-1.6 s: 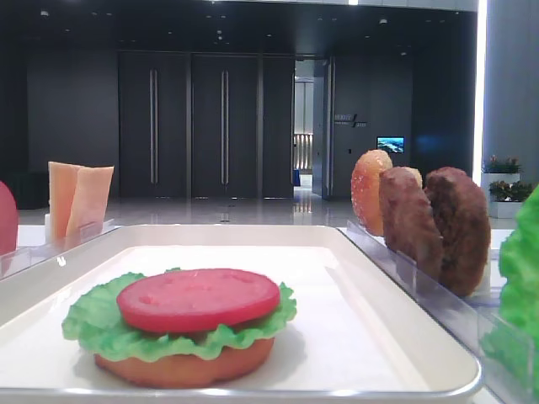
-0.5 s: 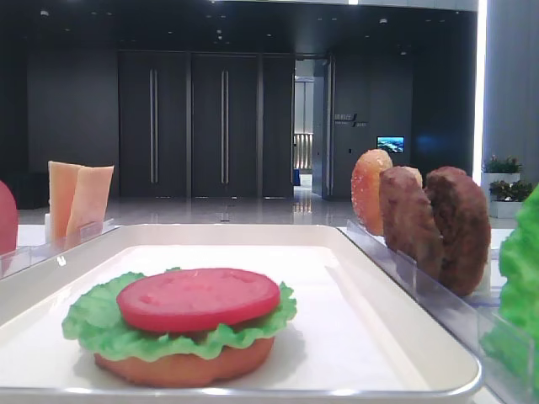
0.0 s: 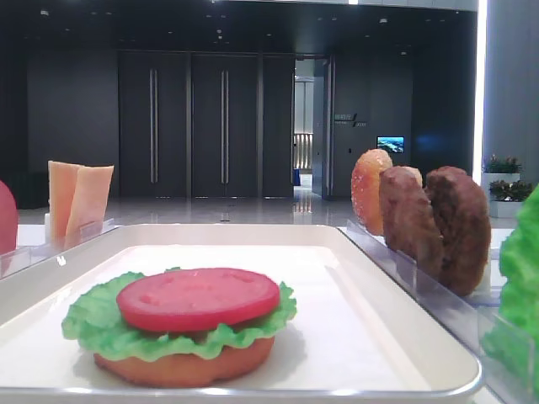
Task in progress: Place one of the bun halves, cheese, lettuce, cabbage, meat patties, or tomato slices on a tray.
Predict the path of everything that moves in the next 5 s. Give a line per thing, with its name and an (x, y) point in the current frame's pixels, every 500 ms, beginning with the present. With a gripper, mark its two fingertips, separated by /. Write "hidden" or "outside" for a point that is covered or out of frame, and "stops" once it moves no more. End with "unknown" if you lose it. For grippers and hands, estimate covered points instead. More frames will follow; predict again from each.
robot's right gripper: outside outside (479, 54)/outside (384, 94)/(463, 105) (357, 93)/(431, 105) (347, 144)/(423, 148) (347, 177)/(424, 179) (334, 187)/(408, 191) (335, 188)/(408, 191) (348, 216)/(419, 216) (387, 215)/(406, 214)

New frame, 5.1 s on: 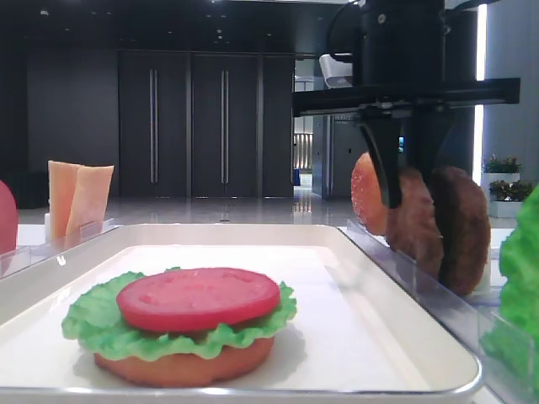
brown meat patty: (414, 227) (419, 215) (406, 154) (384, 92) (284, 72) (171, 45) (115, 58) (127, 107) (137, 170) (144, 217) (164, 222)
robot's right gripper: (392, 215)/(408, 214) (400, 210)/(415, 209) (393, 141)/(408, 141) (376, 65)/(392, 68) (291, 49)/(308, 59) outside/(167, 14) (128, 28)/(146, 47) (142, 78)/(158, 95) (136, 146)/(151, 164) (152, 198)/(166, 215) (177, 194)/(190, 209)

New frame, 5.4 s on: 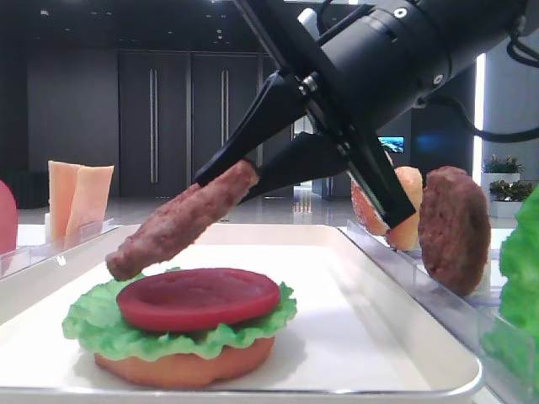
brown meat patty: (182, 220) (178, 233) (174, 247) (186, 259) (191, 275) stops
robot's right gripper: (195, 194)/(207, 209) (195, 208)/(207, 223) (190, 222)/(201, 237) (186, 213)/(224, 260) (218, 193)/(263, 236) (264, 142)/(321, 183) (362, 79)/(425, 100) (488, 78)/outside outside outside outside

